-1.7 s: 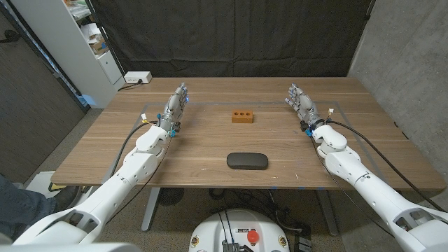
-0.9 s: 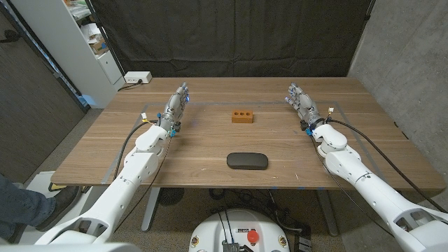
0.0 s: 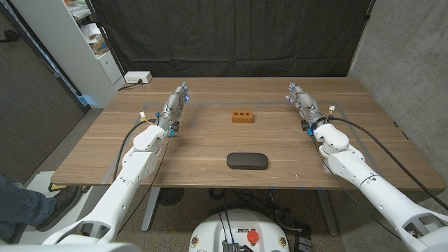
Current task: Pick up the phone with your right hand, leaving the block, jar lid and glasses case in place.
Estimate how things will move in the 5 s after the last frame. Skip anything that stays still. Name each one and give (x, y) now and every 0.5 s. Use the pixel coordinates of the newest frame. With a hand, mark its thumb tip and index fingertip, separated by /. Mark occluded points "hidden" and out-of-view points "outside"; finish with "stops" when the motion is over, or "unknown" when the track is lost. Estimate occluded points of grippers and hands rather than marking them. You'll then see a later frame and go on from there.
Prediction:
right robot hand: (287, 97)/(291, 83) (288, 97)/(293, 83) (290, 97)/(295, 83) (292, 98)/(297, 83) (293, 98)/(298, 83) (294, 97)/(300, 83) (296, 97)/(301, 83) (298, 97)/(303, 84) (300, 98)/(305, 85) (303, 99)/(306, 86) (305, 100)/(308, 87)

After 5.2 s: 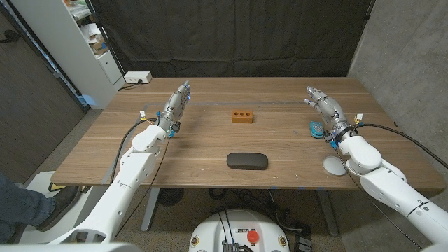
right robot hand: (305, 101)/(308, 87) (307, 102)/(309, 89) (310, 103)/(311, 90) (308, 96)/(312, 91) (306, 96)/(312, 92) (305, 99)/(314, 94) (305, 101)/(315, 96) (305, 104)/(317, 97) (305, 106)/(318, 98) (305, 108)/(319, 100) (305, 110)/(319, 102)

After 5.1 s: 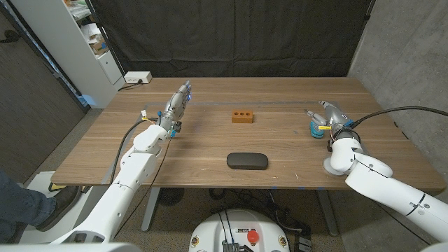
left robot hand: (190, 86)/(188, 80) (189, 87)/(188, 81) (188, 87)/(187, 82) (188, 88)/(187, 83) (187, 89)/(186, 84) (186, 90)/(185, 85) (185, 90)/(184, 85) (185, 90)/(183, 84) (185, 91)/(184, 85) stops
right robot hand: (305, 111)/(319, 102) (305, 114)/(319, 105) (305, 117)/(319, 108) (305, 120)/(319, 110) (304, 122)/(319, 112) (304, 124)/(317, 113) (304, 126)/(317, 115) (305, 127)/(316, 115) (305, 129)/(318, 118) (308, 131)/(319, 120) (310, 131)/(318, 120)

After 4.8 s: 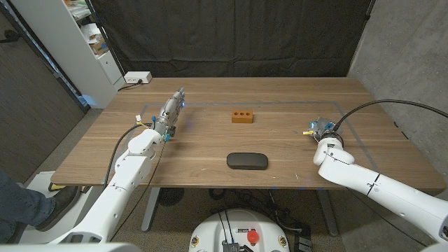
small blue toy phone: (315, 129) (316, 128) (317, 127) (317, 125) (317, 123) (318, 120) (319, 115) (320, 110) (320, 103) (321, 97) (323, 92)
right robot hand: (309, 132)/(318, 120) (311, 131)/(318, 120) (311, 130)/(318, 119) (311, 128)/(318, 118) (311, 126)/(318, 115) (313, 122)/(319, 111) (314, 118)/(320, 106) (314, 112)/(321, 100) (314, 105)/(321, 93) (316, 100)/(323, 87) (317, 95)/(324, 82)

